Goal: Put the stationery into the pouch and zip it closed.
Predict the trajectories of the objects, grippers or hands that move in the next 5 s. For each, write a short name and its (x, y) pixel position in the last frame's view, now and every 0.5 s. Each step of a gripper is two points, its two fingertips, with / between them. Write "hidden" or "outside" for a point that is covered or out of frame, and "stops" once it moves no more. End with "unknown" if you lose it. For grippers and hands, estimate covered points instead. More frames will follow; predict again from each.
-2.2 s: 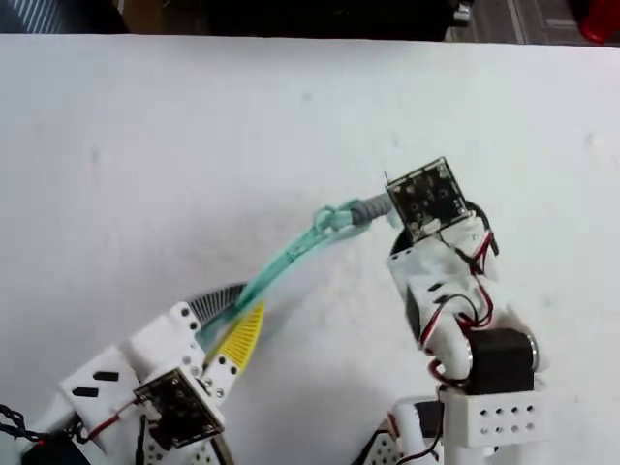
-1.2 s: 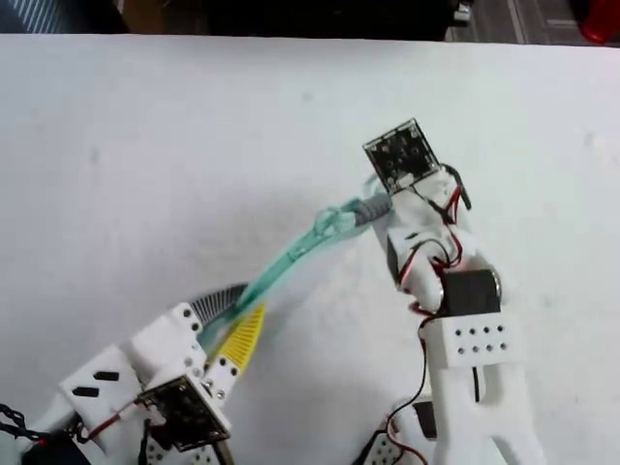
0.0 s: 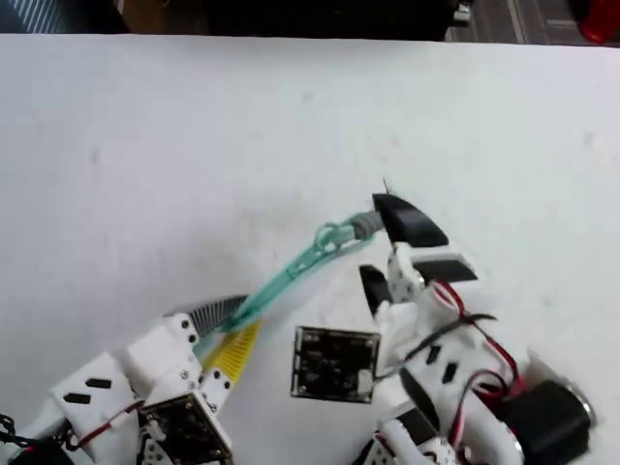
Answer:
clear pouch with teal zipper: (281, 289) (287, 293) (293, 297) (278, 288) (277, 281) (282, 278) (289, 273) stops
left gripper: (252, 295)/(262, 316) (253, 296)/(261, 319) (255, 296)/(260, 323) (252, 290)/(302, 336) (264, 265)/(282, 278) (267, 267)/(283, 285) (265, 271)/(283, 284) (266, 271)/(283, 284) (267, 273)/(282, 285) stops
right gripper: (361, 265)/(374, 194) (364, 256)/(372, 212) (366, 247)/(371, 231) (337, 238)/(341, 226) (334, 230)/(339, 218) (332, 231)/(338, 219) (343, 232)/(351, 222) (348, 229)/(355, 220) (371, 219)/(379, 210) (395, 202)/(404, 195) (418, 180)/(428, 174)

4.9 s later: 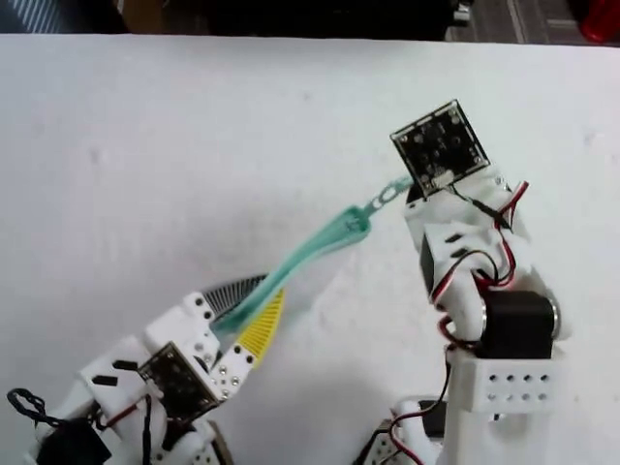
clear pouch with teal zipper: (290, 275) (293, 272) (290, 273) (288, 275) (287, 277) (285, 276) (278, 267) (265, 254) stops
left gripper: (270, 274)/(283, 287) (272, 274)/(286, 289) (265, 276)/(280, 289) (265, 276)/(281, 289) (265, 276)/(280, 289) (264, 275)/(279, 286) (250, 259)/(269, 266) (230, 234)/(253, 234) stops
right gripper: (417, 181)/(426, 175) (423, 173)/(433, 168) (423, 192)/(437, 185) (382, 231)/(436, 193) (333, 254)/(381, 189) (312, 252)/(348, 176) (332, 239)/(389, 174) (364, 225)/(453, 180) stops

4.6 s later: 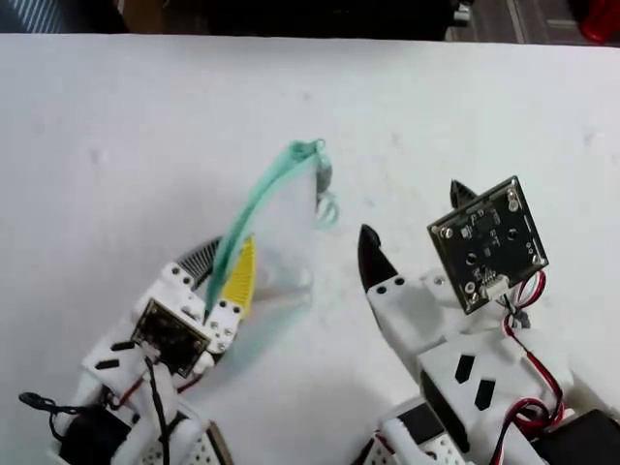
clear pouch with teal zipper: (265, 254) (265, 254) (265, 254) (265, 254) (265, 254) (268, 254) (279, 257) (289, 260) stops
left gripper: (230, 234)/(253, 234) (230, 234)/(253, 234) (230, 234)/(253, 234) (230, 234)/(253, 234) (230, 234)/(253, 234) (233, 236)/(256, 236) (251, 242)/(270, 247) (264, 247)/(282, 255) stops
right gripper: (364, 225)/(453, 180) (364, 225)/(453, 180) (364, 225)/(453, 180) (356, 223)/(444, 179) (317, 211)/(400, 170) (285, 201)/(365, 162) (287, 191)/(369, 154) (289, 192)/(370, 156) (289, 207)/(359, 171) (290, 205)/(363, 171) (294, 203)/(349, 179)

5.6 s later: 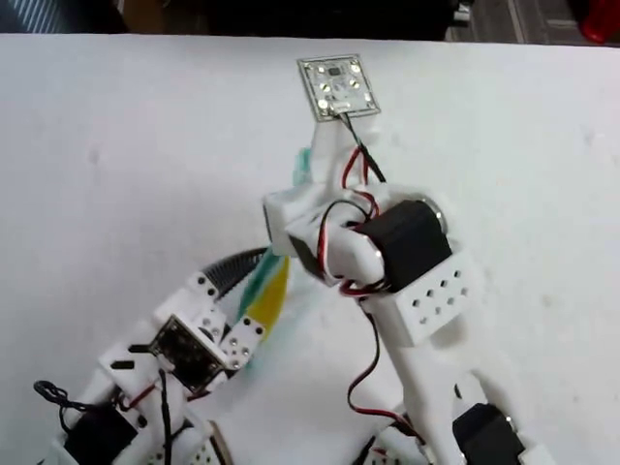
clear pouch with teal zipper: (283, 264) (294, 258) (293, 248) (248, 213) (306, 216) (321, 237) (319, 259) (317, 276) stops
left gripper: (270, 247)/(289, 255) (269, 270)/(309, 303) (263, 274)/(293, 295) (202, 248)/(251, 265) (202, 222)/(253, 236) (202, 214)/(252, 227) (198, 211)/(248, 223) (180, 206)/(224, 216) (106, 194)/(121, 199) (63, 255)/(68, 256) (83, 269)/(89, 270)
right gripper: (295, 201)/(312, 194) (300, 191)/(314, 185) (297, 175)/(311, 170) (243, 144)/(258, 136) (367, 154)/(380, 151) (399, 178)/(420, 177) (399, 204)/(430, 203) (408, 218)/(444, 217) (458, 184)/(473, 185) (487, 301)/(496, 299) (477, 351)/(486, 346)

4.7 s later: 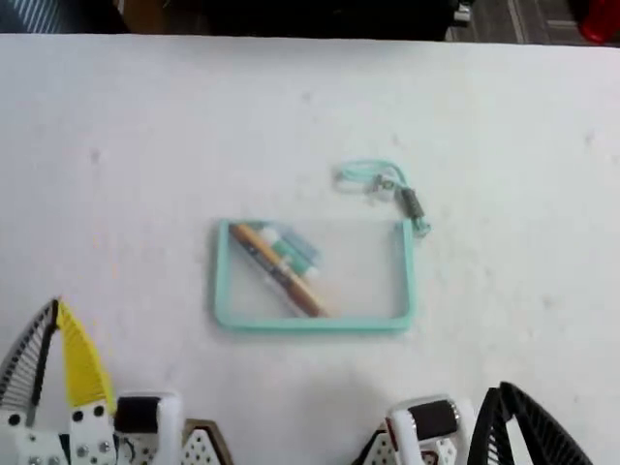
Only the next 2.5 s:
left gripper: (54, 299)/(60, 299) (102, 249)/(108, 251) (149, 242)/(155, 244) (164, 271)/(172, 273) (164, 288)/(171, 290) (164, 288)/(171, 290)
right gripper: (494, 387)/(504, 383) (465, 326)/(475, 322) (411, 245)/(451, 242) (400, 273)/(450, 272) (407, 316)/(452, 309) (407, 317)/(452, 310)

